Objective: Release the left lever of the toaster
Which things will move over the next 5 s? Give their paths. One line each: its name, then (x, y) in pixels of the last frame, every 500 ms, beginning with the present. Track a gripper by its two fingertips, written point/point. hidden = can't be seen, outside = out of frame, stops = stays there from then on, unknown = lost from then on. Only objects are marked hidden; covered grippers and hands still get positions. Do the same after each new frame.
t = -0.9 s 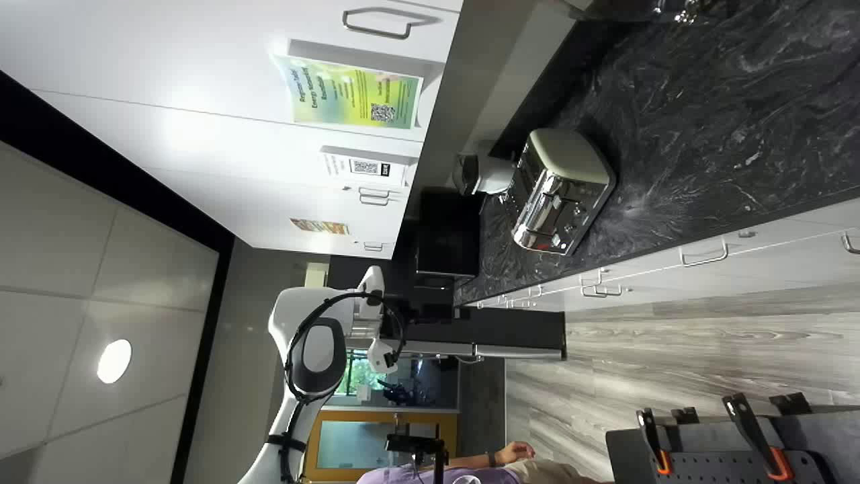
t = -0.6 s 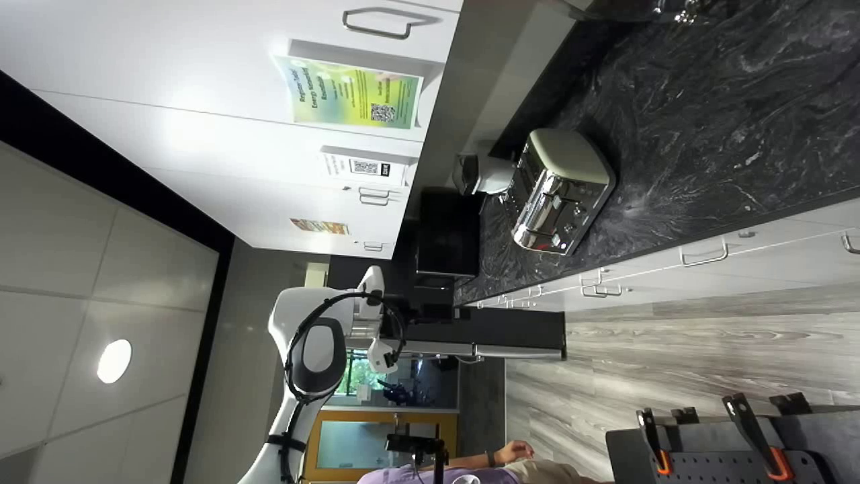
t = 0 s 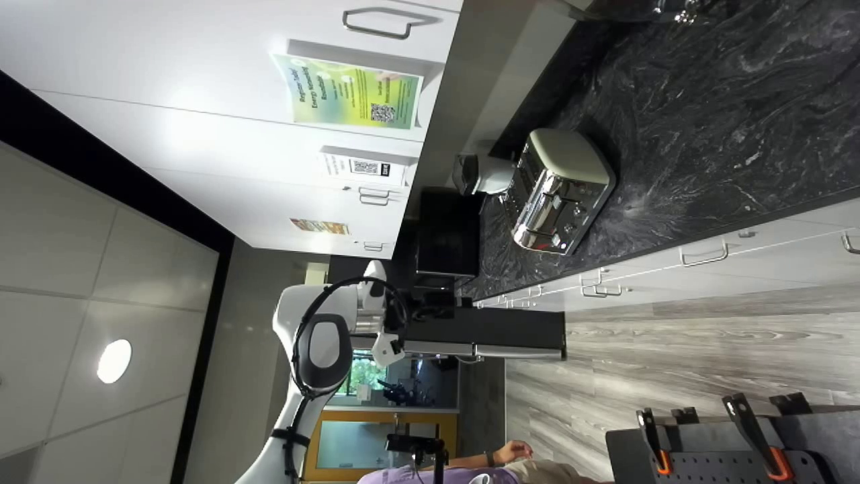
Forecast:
gripper: (470, 302)/(453, 312) (485, 274)/(473, 293) (511, 268)/(499, 290) (531, 273)/(518, 295) (529, 269)/(517, 291) (532, 263)/(523, 288) (546, 260)/(538, 286) (560, 259)/(550, 285) (562, 259)/(552, 285) (557, 260)/(550, 281) (560, 264)/(558, 270)

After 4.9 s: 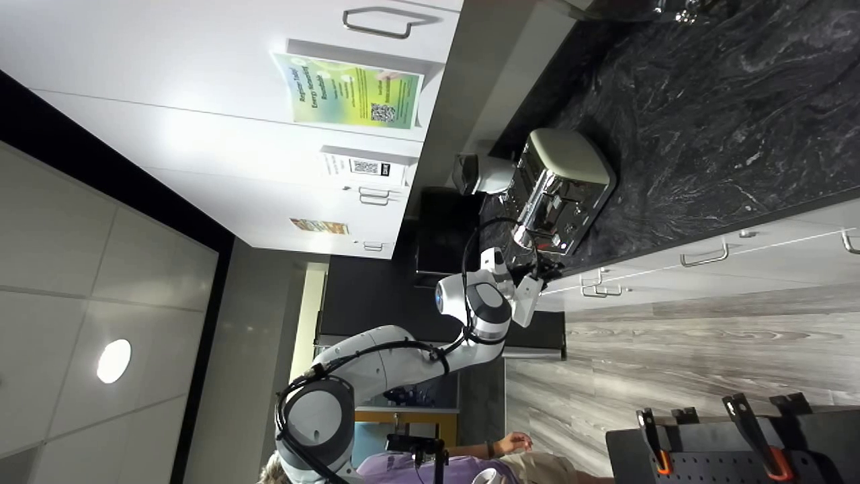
silver toaster lever: (555, 239) (555, 239) (555, 239) (555, 239) (555, 239) (555, 239) (555, 239) (555, 239) (539, 237) stops
gripper: (560, 264)/(557, 273) (563, 262)/(563, 262) (564, 262)/(564, 263) (560, 259)/(560, 259) (559, 255)/(559, 255) (562, 249)/(562, 250) (563, 249)/(563, 249) (562, 249)/(562, 250) (563, 249)/(563, 249) (577, 253)/(577, 253) (577, 260)/(577, 260)

